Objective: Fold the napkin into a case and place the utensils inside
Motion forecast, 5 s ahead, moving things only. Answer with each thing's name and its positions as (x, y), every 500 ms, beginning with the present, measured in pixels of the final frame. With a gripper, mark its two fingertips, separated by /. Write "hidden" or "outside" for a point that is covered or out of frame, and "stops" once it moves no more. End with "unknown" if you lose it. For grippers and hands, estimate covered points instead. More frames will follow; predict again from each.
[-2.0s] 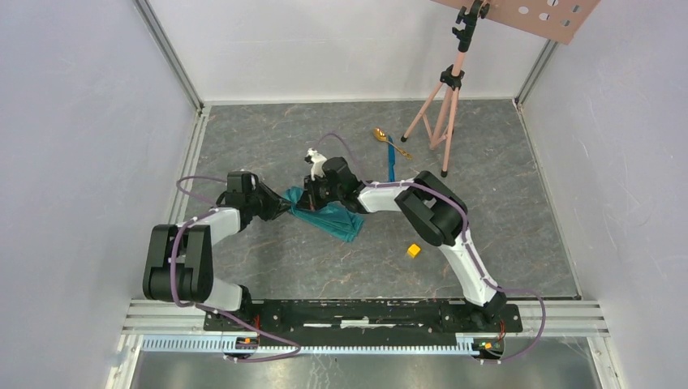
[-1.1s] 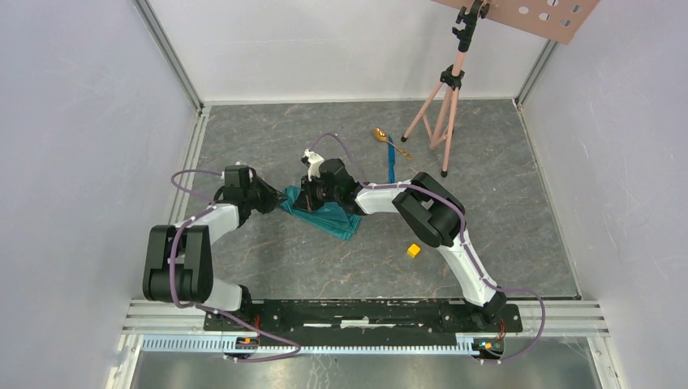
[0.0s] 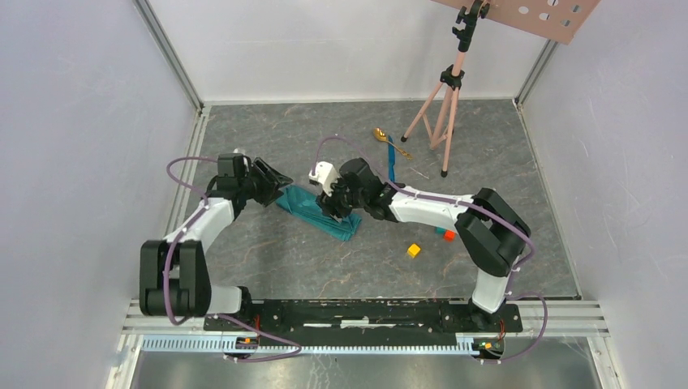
robot's left gripper: (283, 192)/(291, 181) (301, 230)/(306, 222) (311, 229)/(313, 225) (314, 226)/(314, 225) (314, 226)/(314, 226) (302, 223)/(304, 219) (301, 202)/(301, 202) (300, 212)/(300, 212) (300, 212)/(300, 212) (279, 196)/(284, 188) (249, 207)/(255, 197)
robot's right gripper: (323, 213)/(329, 199) (326, 225)/(329, 214) (328, 226)/(330, 216) (326, 222)/(326, 222) (322, 221)/(322, 221) (324, 227)/(324, 227) (322, 228)/(322, 228) (320, 231)/(324, 224) (334, 237)/(337, 231) (314, 232)/(323, 214) (308, 232)/(316, 219)

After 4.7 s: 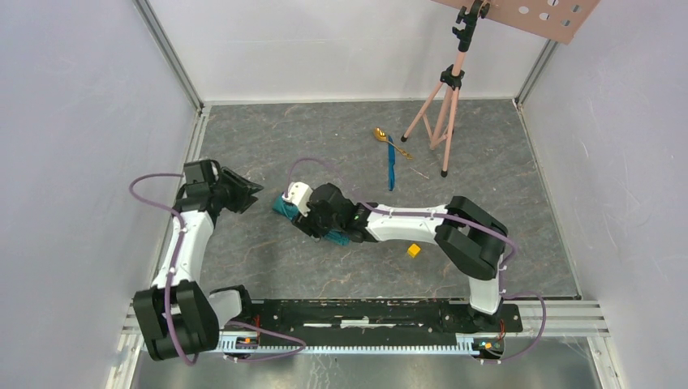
teal cloth napkin: (312, 220) (311, 220) (308, 223) (307, 232) (310, 243) (321, 238) (325, 236) (313, 225) (286, 193) (277, 193) (274, 193)
robot's left gripper: (257, 197)/(262, 187) (250, 209)/(255, 199) (250, 210)/(255, 200) (247, 212)/(253, 202) (246, 211)/(252, 202) (273, 204)/(281, 195) (304, 209)/(308, 204) (293, 204)/(302, 195) (287, 210)/(302, 199) (287, 200)/(308, 197) (276, 194)/(294, 193)
robot's right gripper: (304, 229)/(313, 213) (310, 232)/(317, 220) (314, 224)/(314, 224) (293, 246)/(293, 246) (311, 249)/(311, 249) (336, 225)/(341, 226) (323, 267)/(328, 256) (337, 271)/(344, 261) (310, 188)/(321, 181) (349, 200)/(361, 195) (347, 219)/(358, 212)

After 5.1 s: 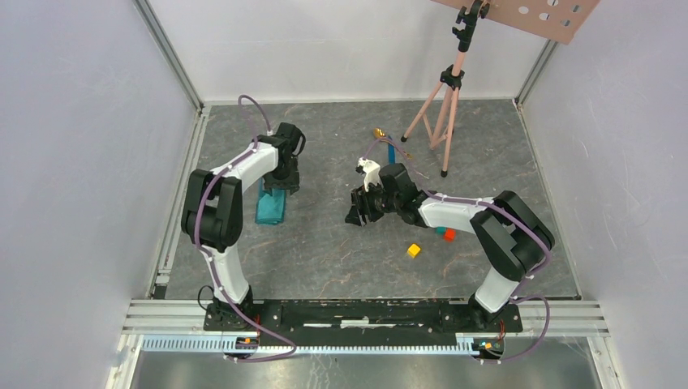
teal cloth napkin: (273, 193) (266, 192) (257, 190) (257, 191) (256, 190) (255, 192) (250, 203) (228, 231) stops
robot's left gripper: (272, 194)/(289, 193) (256, 200)/(273, 198) (251, 190)/(268, 186) (266, 164)/(277, 160) (255, 167)/(272, 160) (260, 168)/(279, 164) (251, 188)/(267, 187) (222, 211)/(237, 210) (247, 171)/(267, 167) (307, 208)/(321, 207) (312, 210)/(323, 210)
robot's right gripper: (346, 219)/(357, 212) (344, 219)/(354, 212) (342, 221)/(352, 213) (341, 222)/(351, 214) (343, 223)/(353, 215) (342, 224)/(352, 215) (340, 224)/(350, 215) (335, 228)/(344, 218) (347, 208)/(362, 195) (381, 147)/(397, 139) (387, 149)/(393, 144)

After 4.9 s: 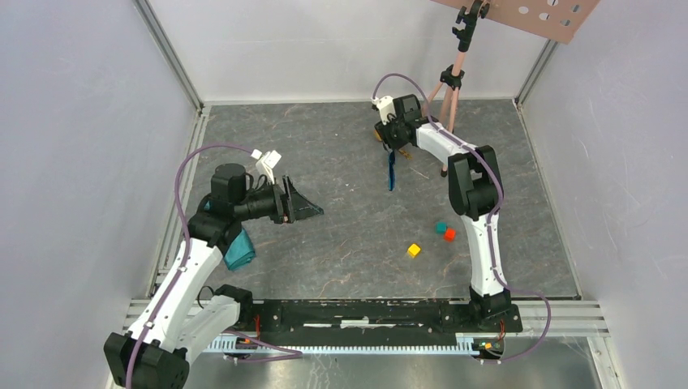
gold spoon: (390, 142) (386, 145) (351, 189) (331, 214) (331, 216) (315, 214) (262, 209) (213, 204) (211, 197) (217, 205) (220, 210)
robot's left gripper: (311, 210)/(323, 210) (312, 210)/(324, 209) (303, 218)/(316, 203) (302, 234)/(309, 212) (324, 221)/(333, 206) (328, 219)/(333, 213) (316, 202)/(316, 202) (205, 192)/(205, 192) (206, 185)/(206, 185) (212, 193)/(212, 193) (219, 200)/(219, 200)
robot's right gripper: (386, 147)/(394, 142) (387, 148)/(387, 148) (354, 189)/(354, 189) (334, 218)/(346, 212) (372, 211)/(385, 206) (375, 213)/(388, 207) (352, 226)/(363, 217) (272, 244)/(279, 235) (230, 249)/(231, 249) (243, 254)/(243, 254) (244, 254)/(244, 254)

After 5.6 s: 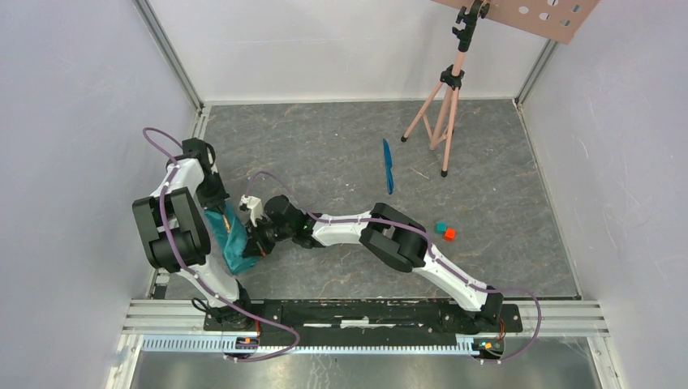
blue knife: (388, 165) (388, 165) (388, 165) (388, 165) (388, 165) (388, 165) (388, 165) (380, 177) (363, 201) (337, 236) (338, 237)
robot's left gripper: (222, 212)/(222, 212) (224, 217)/(224, 217) (227, 224)/(227, 224) (230, 226)/(230, 226) (223, 224)/(230, 220) (211, 183)/(224, 176) (279, 196)/(295, 195) (276, 199)/(296, 195) (286, 210)/(303, 200) (300, 236)/(318, 213) (329, 245)/(349, 230)
robot's right gripper: (243, 255)/(243, 255) (242, 256)/(242, 256) (242, 256)/(242, 256) (242, 256)/(242, 256) (241, 257)/(241, 257) (257, 248)/(261, 242) (361, 168)/(384, 159) (384, 173)/(392, 171) (358, 220)/(358, 220) (335, 241)/(350, 235) (397, 200)/(424, 195)

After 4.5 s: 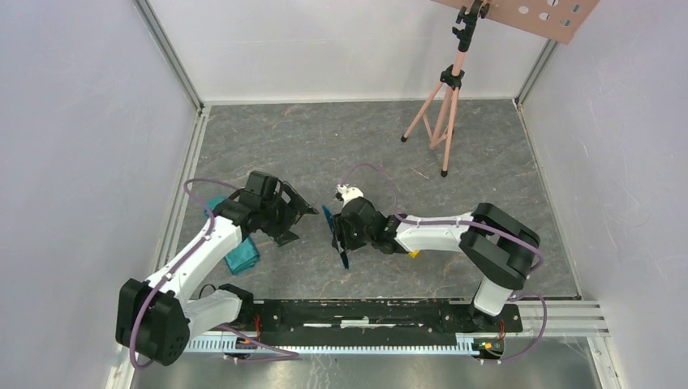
blue knife: (337, 236) (338, 237) (338, 237) (338, 237) (336, 236) (329, 231) (293, 222) (230, 218) (213, 221) (214, 222) (217, 227)
robot's left gripper: (299, 235)/(317, 213) (329, 244)/(349, 229) (333, 246)/(348, 236) (336, 247)/(344, 242) (338, 241)/(338, 241) (330, 230)/(330, 230) (307, 213)/(307, 213) (224, 207)/(224, 207) (203, 208)/(203, 208) (206, 212)/(206, 212) (212, 216)/(212, 216)
robot's right gripper: (334, 242)/(348, 236) (396, 199)/(423, 195) (401, 209)/(427, 202) (401, 209)/(427, 202) (400, 211)/(425, 203) (390, 219)/(414, 210) (339, 236)/(356, 224) (269, 245)/(279, 240) (253, 252)/(260, 248) (251, 264)/(257, 259) (252, 263)/(258, 258)

